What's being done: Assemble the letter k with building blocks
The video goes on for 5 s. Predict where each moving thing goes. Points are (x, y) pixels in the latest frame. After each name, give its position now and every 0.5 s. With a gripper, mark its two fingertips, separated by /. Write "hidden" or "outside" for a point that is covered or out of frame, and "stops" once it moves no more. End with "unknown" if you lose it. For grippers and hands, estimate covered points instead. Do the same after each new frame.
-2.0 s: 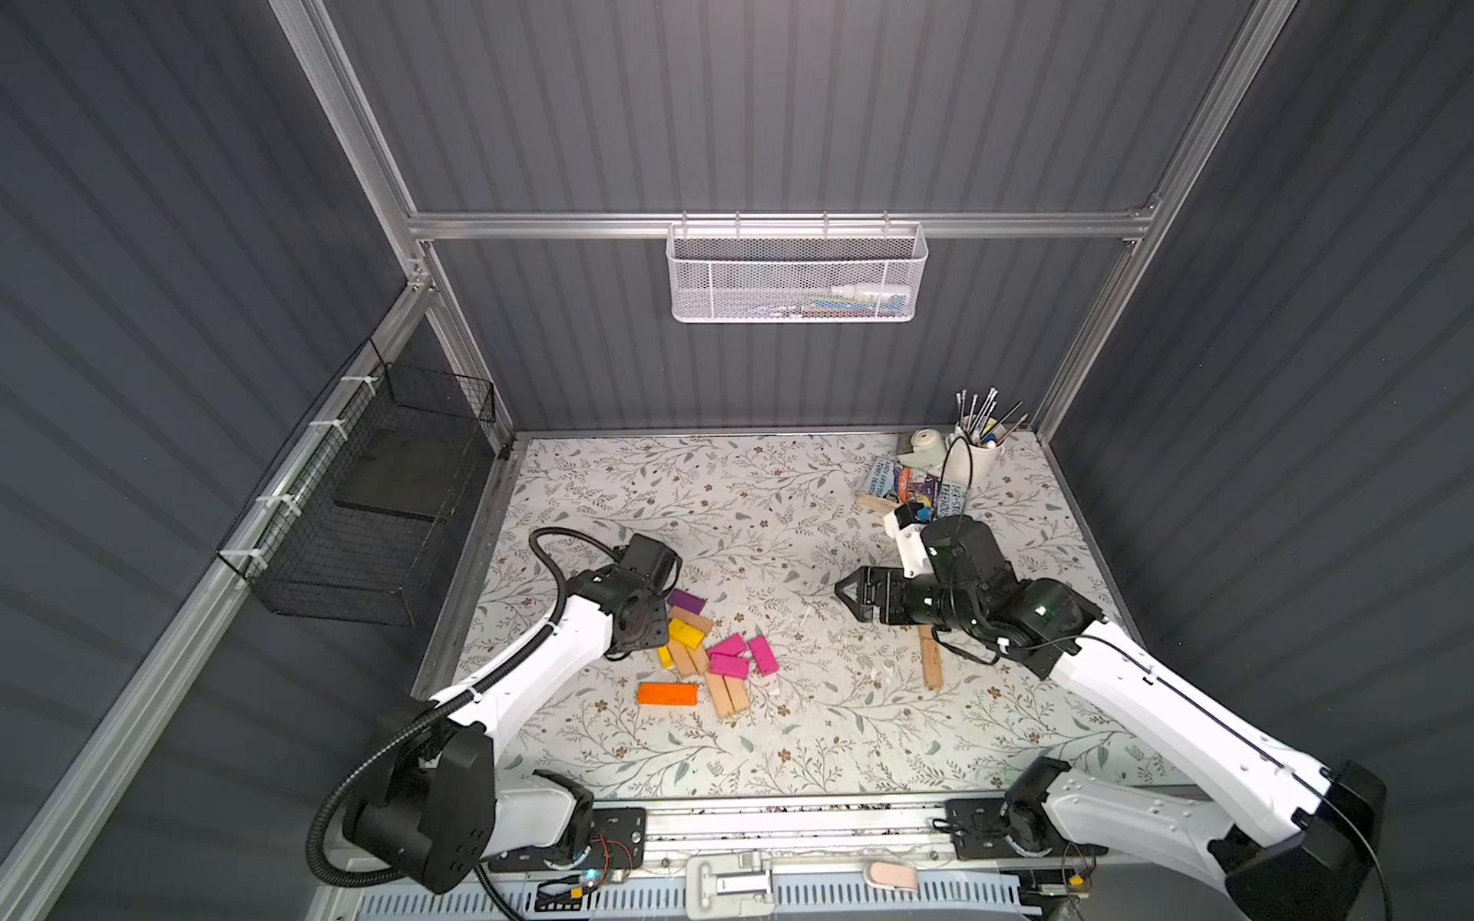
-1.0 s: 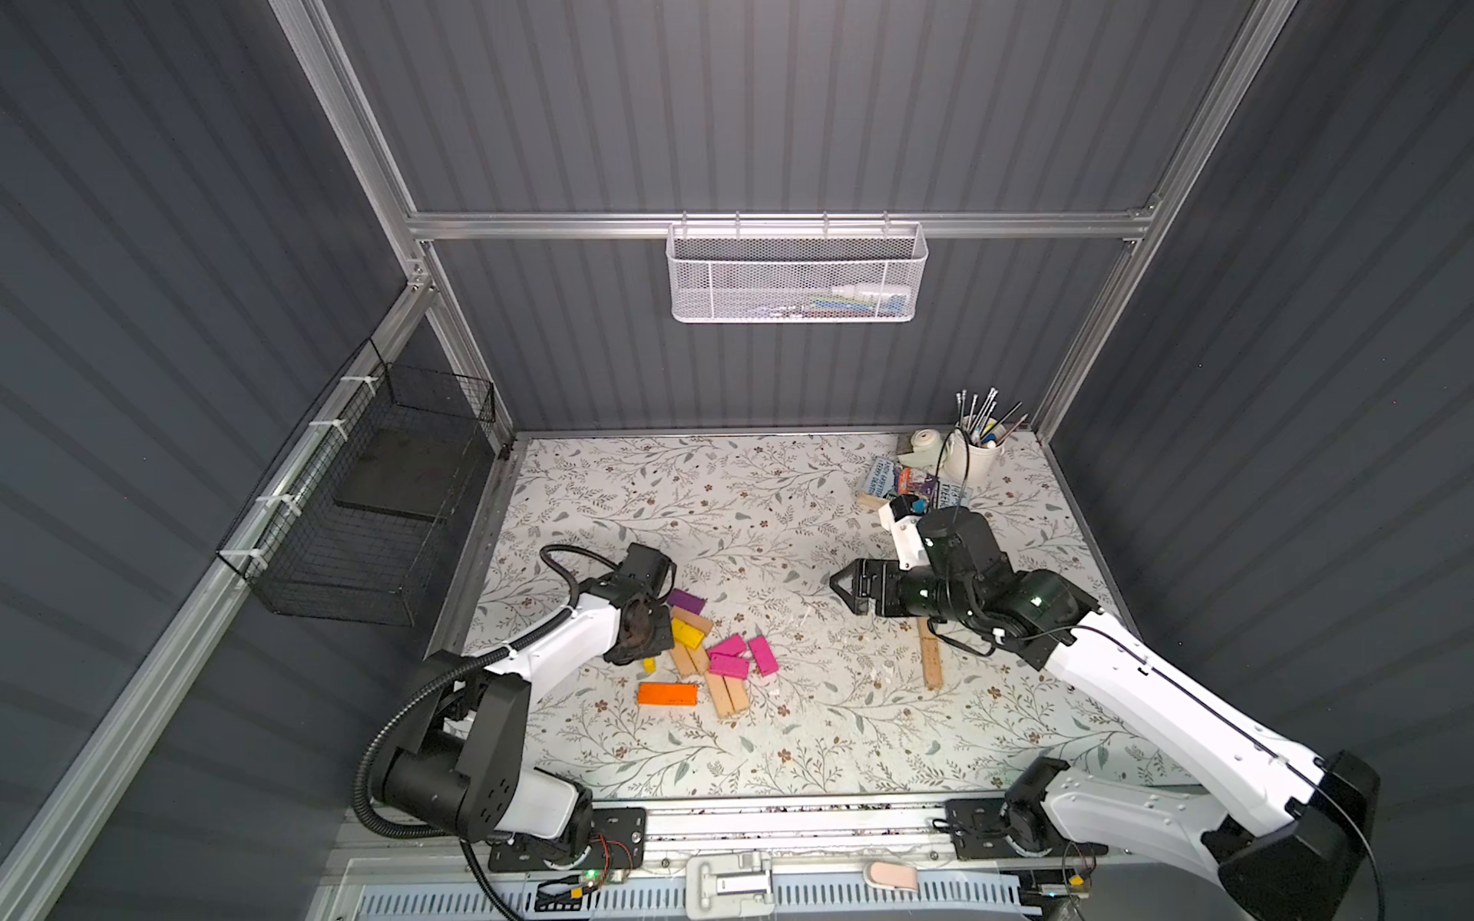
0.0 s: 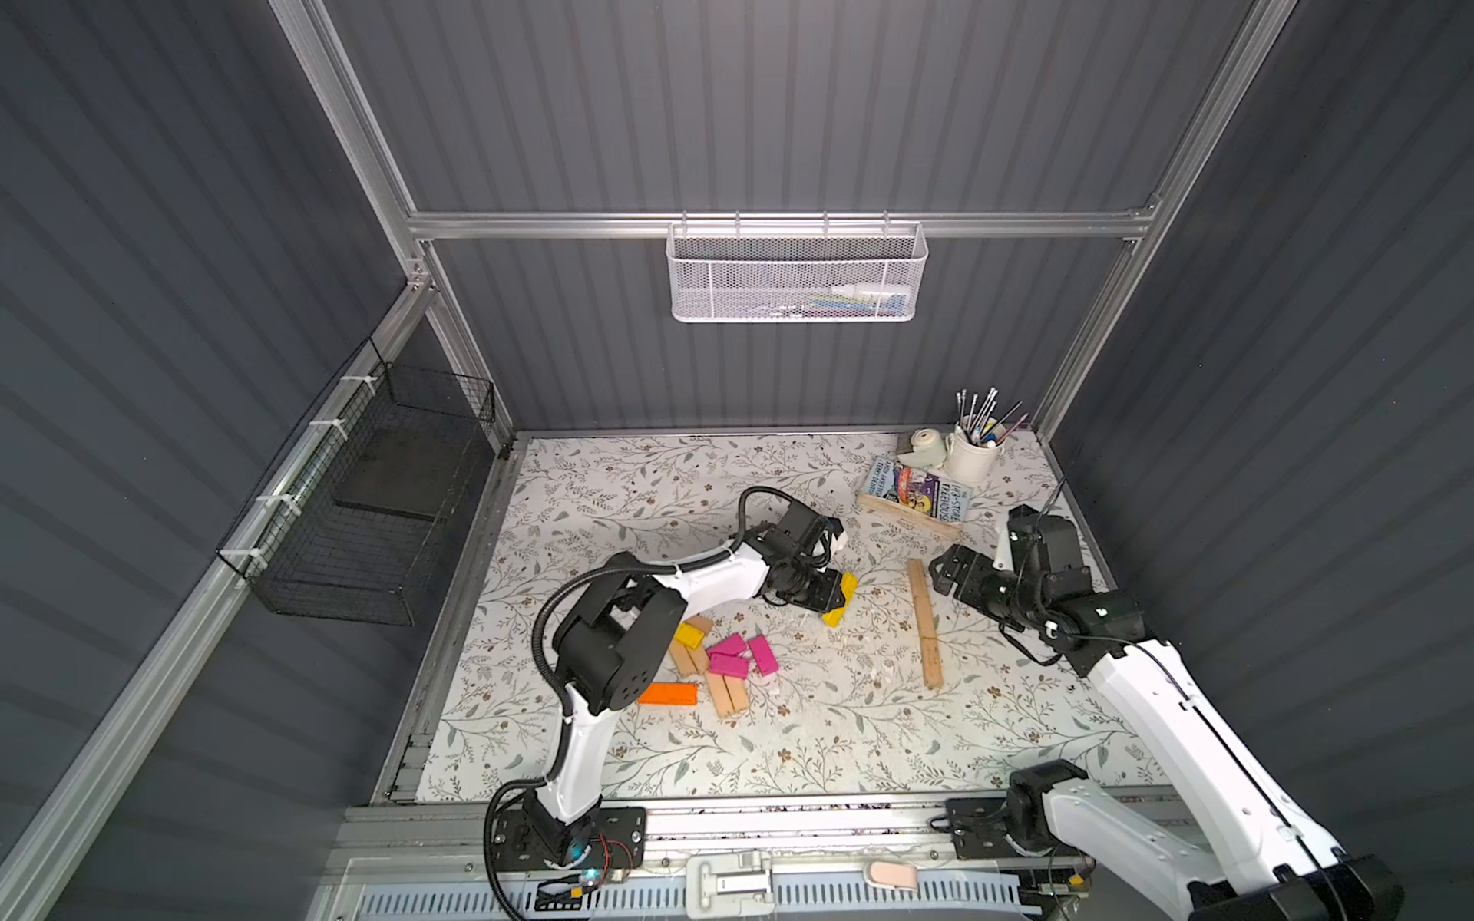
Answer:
long yellow block: (841, 601) (841, 603) (841, 603) (841, 603) (841, 603) (841, 604) (853, 600) (919, 578) (955, 603) stops
left gripper: (827, 596)/(848, 606) (829, 599)/(854, 606) (787, 627)/(814, 611) (748, 658)/(777, 624) (725, 694)/(760, 659) (723, 695)/(758, 661) (726, 694)/(763, 659) (744, 684)/(783, 649) (755, 684)/(795, 649) stops
right gripper: (930, 566)/(942, 592) (924, 576)/(937, 599) (875, 578)/(903, 599) (833, 582)/(873, 600) (823, 588)/(865, 604) (825, 593)/(859, 606) (839, 591)/(867, 604) (905, 569)/(933, 587) (942, 590)/(969, 612) stops

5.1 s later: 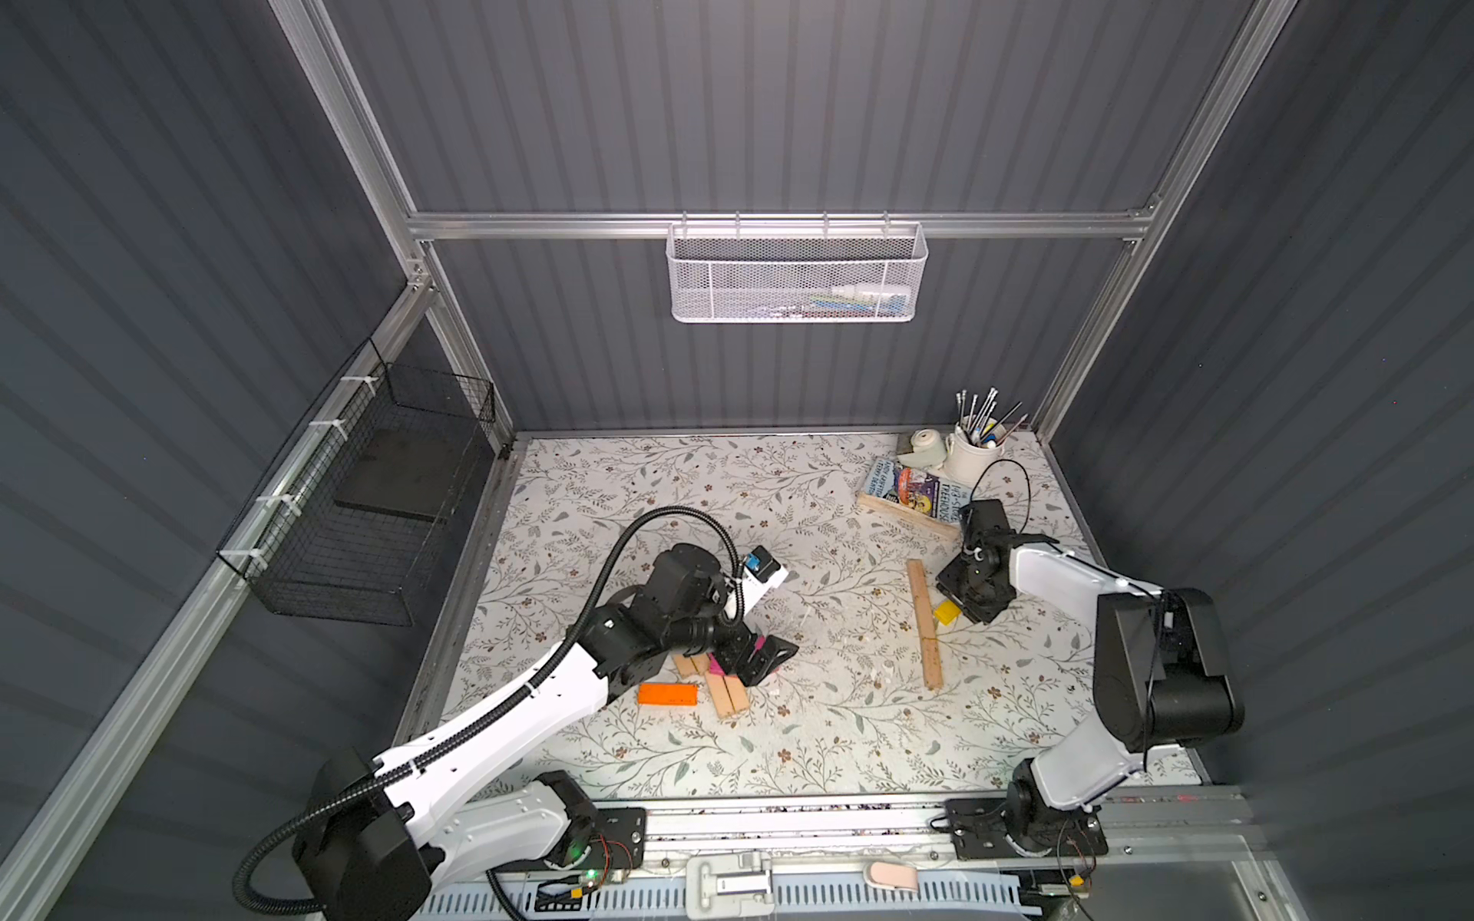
orange block: (668, 693) (668, 693) (668, 693) (668, 693) (668, 693) (668, 693) (668, 693) (668, 695) (667, 696) (697, 665) (786, 629)
left gripper: (758, 682)/(797, 647) (758, 682)/(797, 647) (750, 673)/(786, 642) (731, 653)/(761, 631) (712, 633)/(735, 619) (639, 673)/(679, 653) (632, 708)/(679, 670) (645, 712)/(681, 679) (652, 706)/(678, 684) (681, 676)/(711, 659) (772, 637)/(800, 629)
right gripper: (944, 589)/(972, 615) (943, 589)/(972, 615) (941, 584)/(969, 609) (938, 569)/(962, 595) (935, 555)/(956, 580) (867, 559)/(886, 585) (851, 564)/(868, 589) (855, 564)/(871, 591) (860, 563)/(877, 591) (873, 561)/(889, 588) (911, 566)/(924, 594)

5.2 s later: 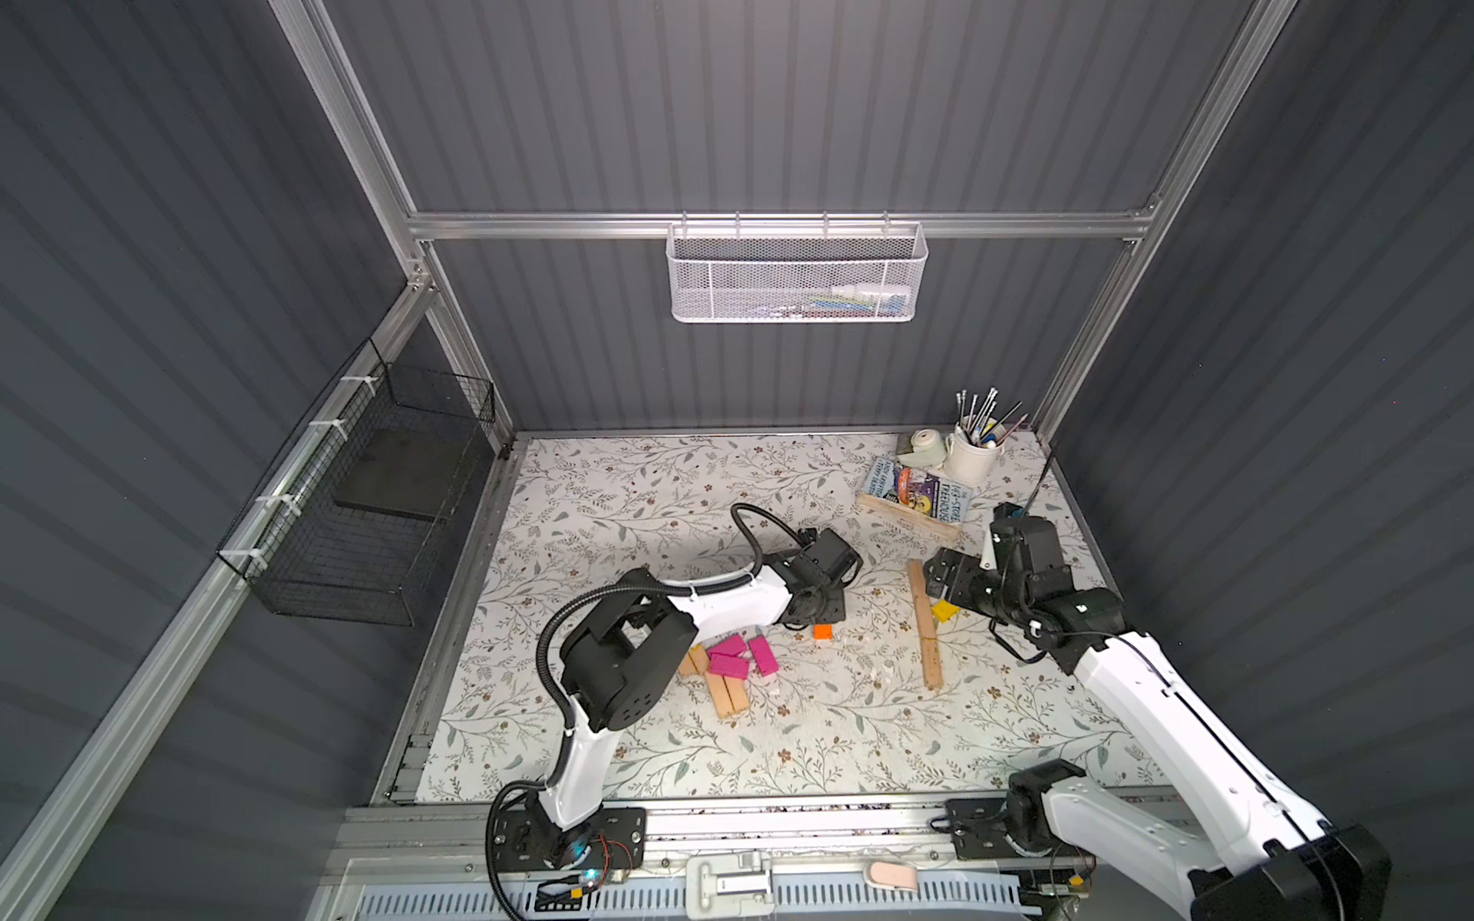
orange block: (822, 615) (827, 601) (827, 601) (827, 601) (827, 601) (827, 601) (829, 601) (835, 597) (920, 568) (976, 615) (975, 645)
left gripper: (808, 622)/(836, 617) (813, 610)/(841, 606) (804, 608)/(834, 601) (765, 650)/(795, 607) (731, 699)/(768, 656) (722, 708)/(759, 668) (719, 709)/(756, 670) (719, 709)/(753, 670) (719, 717)/(761, 679) (719, 720)/(772, 683) (719, 723)/(774, 684)
right gripper: (926, 569)/(937, 596) (924, 569)/(935, 596) (910, 569)/(924, 594) (851, 568)/(872, 587) (819, 582)/(854, 590) (812, 591)/(846, 596) (815, 596)/(843, 594) (821, 596)/(849, 588) (912, 578)/(934, 563) (970, 627)/(989, 609) (970, 655)/(988, 636)

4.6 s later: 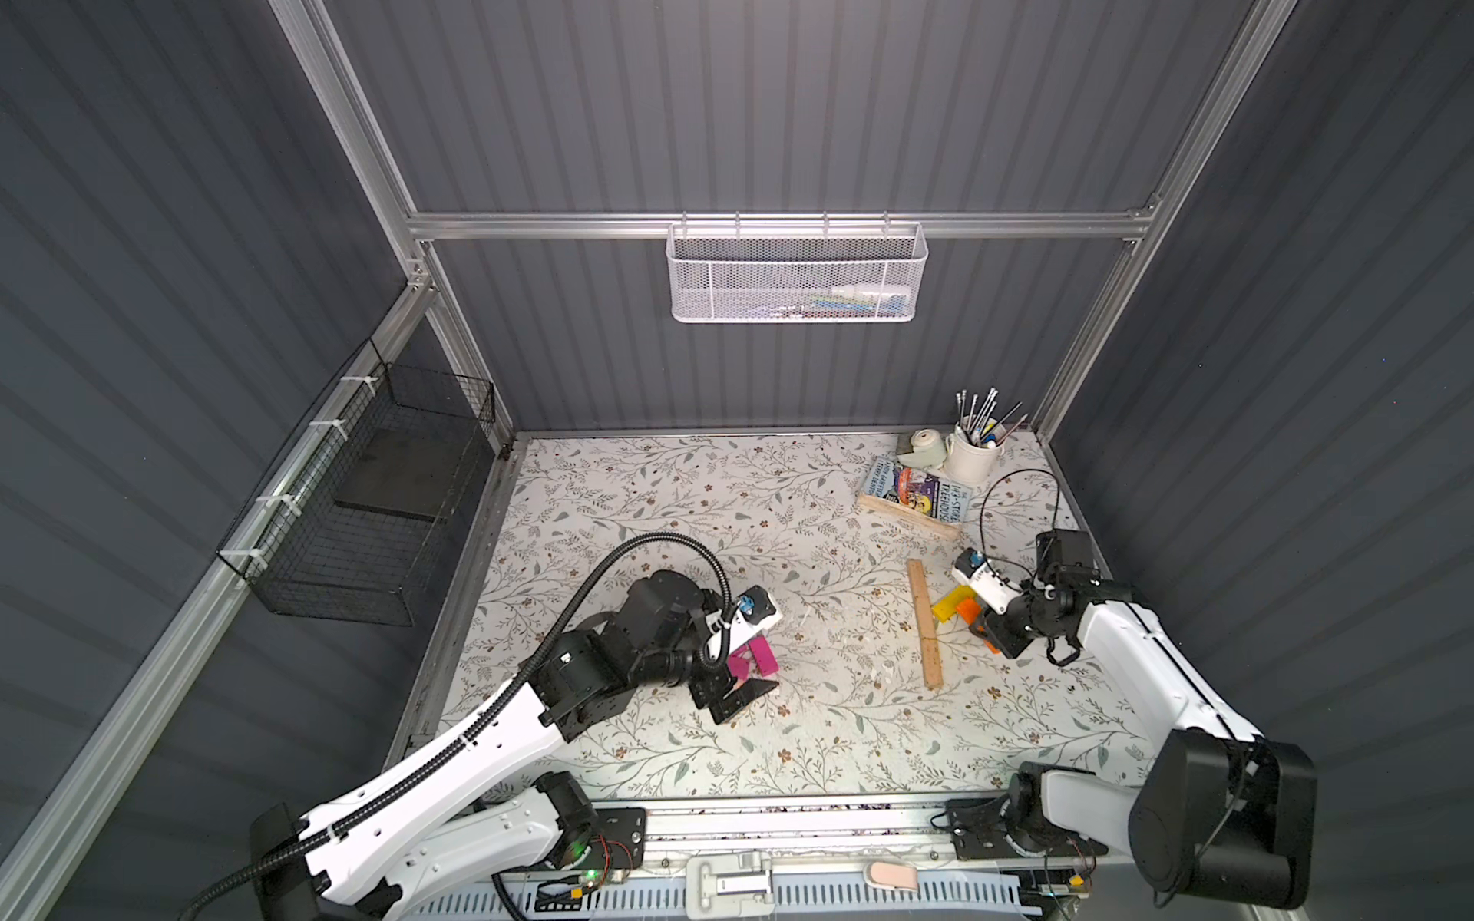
right gripper: (979, 640)/(997, 622) (967, 659)/(986, 640) (965, 656)/(983, 638) (965, 659)/(983, 640) (960, 659)/(979, 640) (960, 653)/(980, 632) (955, 647)/(976, 626) (951, 635)/(973, 621) (940, 587)/(965, 608) (914, 586)/(933, 609) (913, 621)/(960, 622)

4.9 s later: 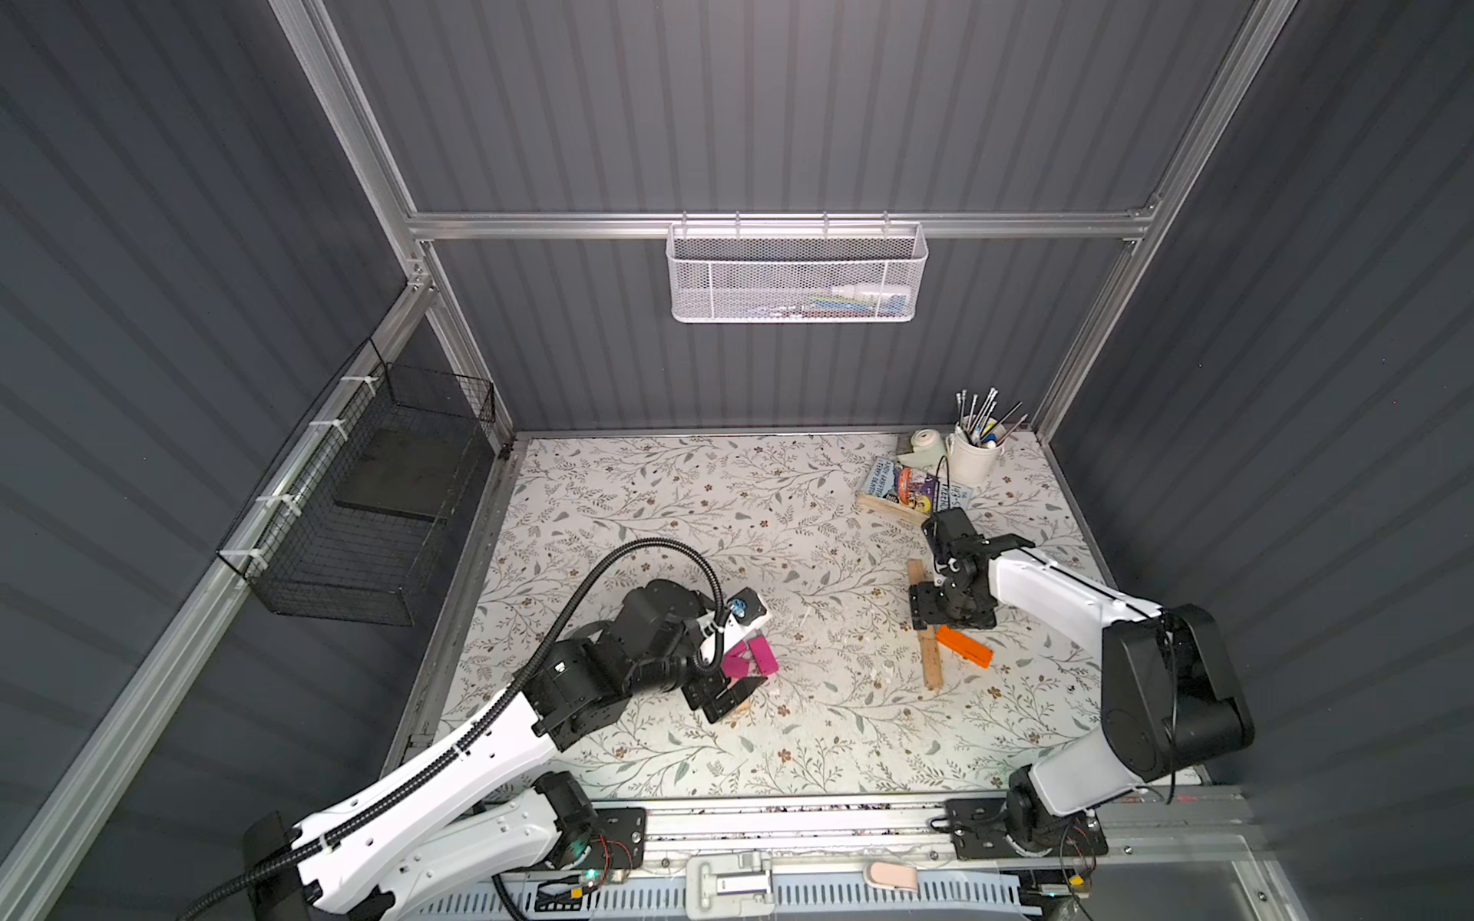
left gripper: (712, 721)/(762, 679) (712, 721)/(762, 679) (712, 721)/(762, 679) (712, 719)/(762, 677) (704, 669)/(737, 627) (651, 632)/(664, 595) (599, 639)/(617, 603) (591, 640)/(611, 606) (624, 632)/(644, 597) (674, 625)/(697, 590) (679, 639)/(711, 602)
right gripper: (914, 619)/(960, 622) (910, 626)/(956, 624) (912, 628)/(954, 624) (908, 625)/(952, 622) (867, 572)/(889, 592) (750, 600)/(766, 631) (684, 622)/(706, 650) (672, 626)/(698, 651) (708, 602)/(727, 626) (767, 570)/(779, 593) (778, 579)/(797, 595)

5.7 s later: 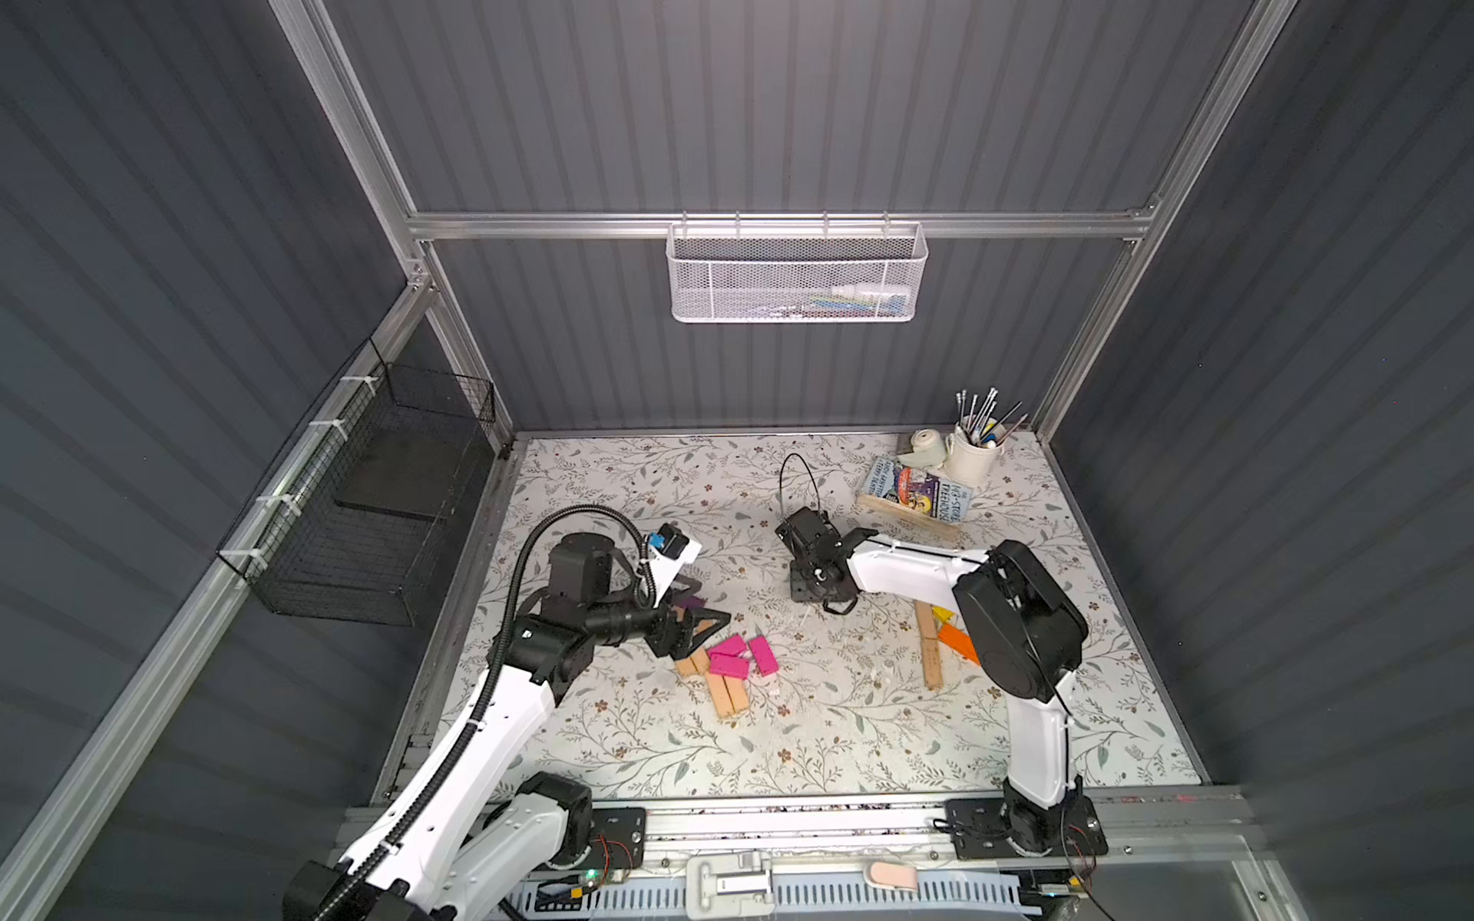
left gripper: (686, 659)/(730, 619) (660, 636)/(695, 610) (642, 619)/(677, 599) (646, 614)/(693, 589) (659, 612)/(705, 591) (672, 610)/(712, 595) (684, 608)/(719, 599) (724, 619)/(757, 612) (763, 631)/(796, 625) (798, 642)/(831, 638) (813, 652)/(848, 647)
right gripper: (795, 592)/(822, 599) (808, 584)/(824, 607) (812, 585)/(818, 620) (797, 603)/(806, 638) (788, 614)/(801, 650) (790, 618)/(805, 653) (792, 622)/(808, 656) (823, 613)/(836, 647) (853, 604)/(864, 638) (881, 599)/(890, 633) (894, 610)/(903, 642)

